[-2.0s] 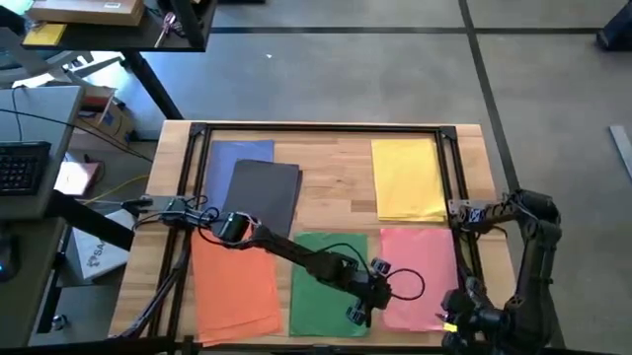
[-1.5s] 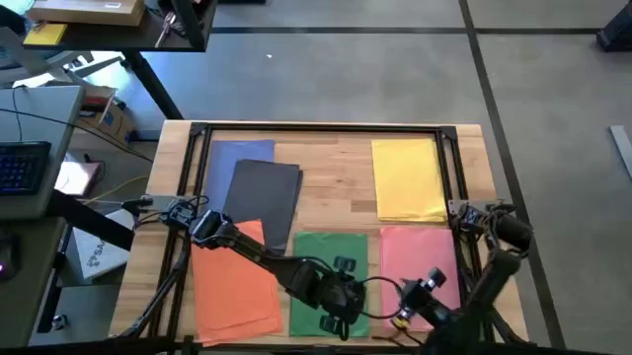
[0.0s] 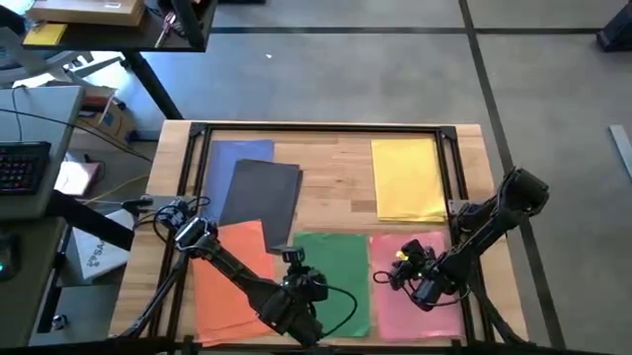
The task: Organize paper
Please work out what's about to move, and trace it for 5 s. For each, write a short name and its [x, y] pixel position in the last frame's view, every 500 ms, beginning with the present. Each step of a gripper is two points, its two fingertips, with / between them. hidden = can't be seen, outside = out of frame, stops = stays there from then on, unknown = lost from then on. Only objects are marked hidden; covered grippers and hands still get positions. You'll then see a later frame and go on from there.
black paper stack: [261, 205] [261, 205] [261, 205] [261, 205] [261, 205] [261, 205] [261, 205] [264, 206] [271, 207] [281, 204] [301, 196]
left gripper: [298, 311]/[275, 249] [296, 305]/[277, 252] [294, 299]/[279, 255] [284, 283]/[272, 245] [272, 253]/[260, 219] [268, 235]/[260, 204] [264, 233]/[260, 205] [268, 234]/[265, 206] [274, 235]/[271, 207] [273, 232]/[270, 205] [268, 225]/[265, 201]
right gripper: [399, 270]/[423, 250] [401, 279]/[423, 257] [403, 288]/[423, 264] [405, 294]/[423, 268] [387, 286]/[402, 258] [344, 244]/[354, 221] [315, 191]/[322, 181] [302, 180]/[307, 172] [297, 182]/[301, 177] [305, 183]/[308, 178] [318, 178]/[321, 173]

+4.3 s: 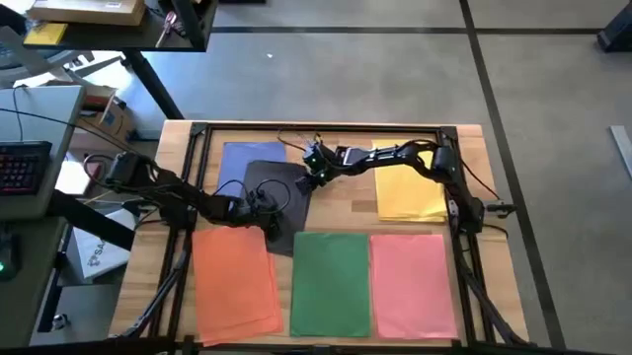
black paper stack: [273, 207] [293, 199] [313, 191] [328, 184] [328, 186] [335, 193] [337, 197] [336, 195] [335, 194] [335, 190] [343, 185]
left gripper: [275, 235]/[273, 207] [270, 228]/[267, 202] [265, 221]/[262, 198] [264, 216]/[261, 194] [283, 204]/[279, 187] [299, 191]/[295, 181] [304, 195]/[300, 184] [305, 195]/[301, 184] [306, 195]/[302, 184] [307, 190]/[302, 180] [310, 187]/[305, 177]
right gripper: [299, 185]/[303, 179] [313, 180]/[316, 175] [326, 175]/[329, 170] [337, 170]/[340, 165] [344, 171]/[344, 163] [353, 179]/[351, 170] [353, 184]/[353, 179] [353, 184]/[354, 179] [351, 184]/[353, 179] [348, 179]/[349, 175] [351, 169]/[351, 166]

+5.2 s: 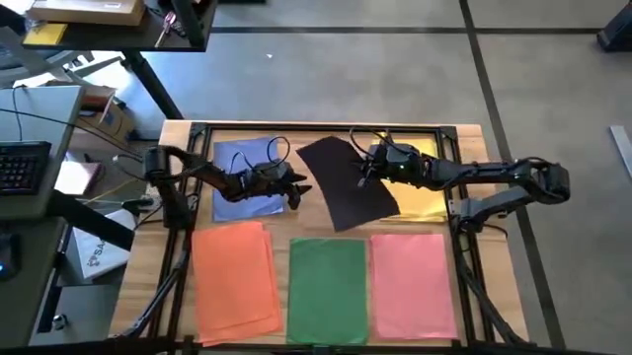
black paper stack: [348, 183] [355, 190] [355, 190] [349, 190] [342, 186] [330, 169] [324, 163] [323, 164] [322, 165] [319, 167] [317, 169]
yellow paper stack: [408, 179] [408, 179] [408, 180] [407, 180] [404, 180] [395, 180] stops
left gripper: [312, 187]/[307, 177] [323, 185]/[319, 176] [324, 183]/[320, 175] [317, 180]/[314, 175] [310, 176]/[309, 173] [303, 167]/[302, 164] [299, 165]/[298, 162] [296, 167]/[296, 164] [294, 168]/[294, 165] [291, 173]/[291, 170] [291, 176]/[291, 173]
right gripper: [353, 165]/[353, 162] [355, 170]/[355, 167] [355, 172]/[355, 169] [353, 175]/[353, 172] [351, 176]/[351, 173] [347, 167]/[347, 164] [345, 162]/[345, 159] [343, 160]/[343, 157] [342, 158]/[342, 155] [340, 164]/[340, 161] [338, 169]/[339, 165]

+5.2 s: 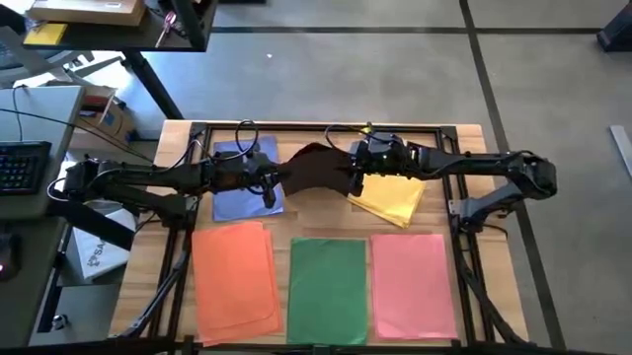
black paper stack: [316, 170] [315, 169] [313, 168] [311, 163] [312, 164] [313, 166] [313, 167] [313, 167] [322, 177] [328, 182] [327, 181]
yellow paper stack: [391, 180] [391, 180] [390, 180] [390, 181] [389, 181] [391, 181] [397, 181] [403, 181] stops
left gripper: [291, 176]/[291, 173] [291, 173]/[291, 170] [291, 170]/[291, 167] [290, 168]/[290, 165] [290, 169]/[290, 166] [290, 169]/[290, 166] [290, 170]/[290, 167] [290, 171]/[290, 168] [297, 173]/[297, 170] [303, 169]/[303, 166] [303, 167]/[302, 161]
right gripper: [337, 170]/[339, 165] [358, 182]/[361, 173] [380, 195]/[383, 181] [389, 206]/[392, 194] [393, 206]/[395, 194] [396, 201]/[399, 189] [394, 201]/[396, 188] [392, 201]/[394, 188] [390, 194]/[393, 181] [385, 197]/[387, 183] [376, 203]/[378, 188]

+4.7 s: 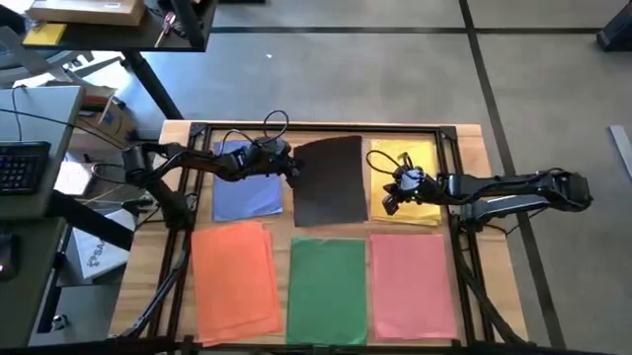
left gripper: [304, 166]/[303, 163] [301, 167]/[300, 160] [299, 169]/[298, 156] [295, 177]/[292, 163] [292, 186]/[289, 172] [297, 197]/[294, 179] [297, 193]/[293, 176] [277, 199]/[273, 182] [267, 206]/[265, 187] [262, 211]/[260, 192] [257, 217]/[255, 197]
right gripper: [383, 201]/[384, 186] [372, 204]/[375, 189] [361, 207]/[365, 191] [358, 204]/[363, 188] [357, 200]/[362, 184] [354, 199]/[358, 183] [351, 199]/[356, 183] [339, 211]/[344, 192] [334, 217]/[341, 196] [333, 221]/[339, 197] [331, 225]/[338, 199]

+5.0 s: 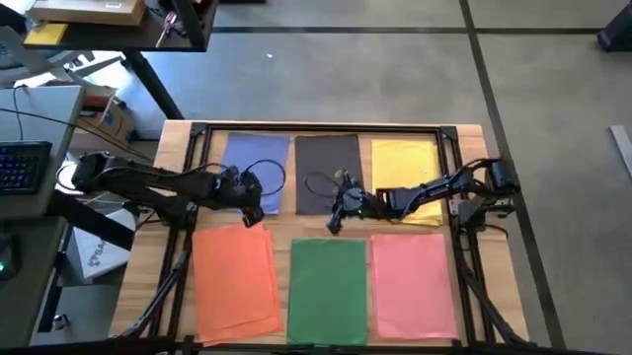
left gripper: [257, 217]/[255, 197] [253, 226]/[251, 206] [250, 235]/[248, 216] [246, 245]/[244, 225] [247, 245]/[245, 225] [248, 249]/[246, 227] [239, 269]/[236, 241] [226, 299]/[222, 265] [228, 310]/[222, 276] [219, 317]/[215, 281] [214, 321]/[212, 285]
right gripper: [331, 225]/[338, 199] [314, 262]/[318, 233] [298, 300]/[298, 267] [281, 337]/[278, 301] [292, 338]/[282, 296] [288, 336]/[282, 287] [289, 321]/[287, 267] [294, 292]/[294, 241] [294, 282]/[294, 233] stops

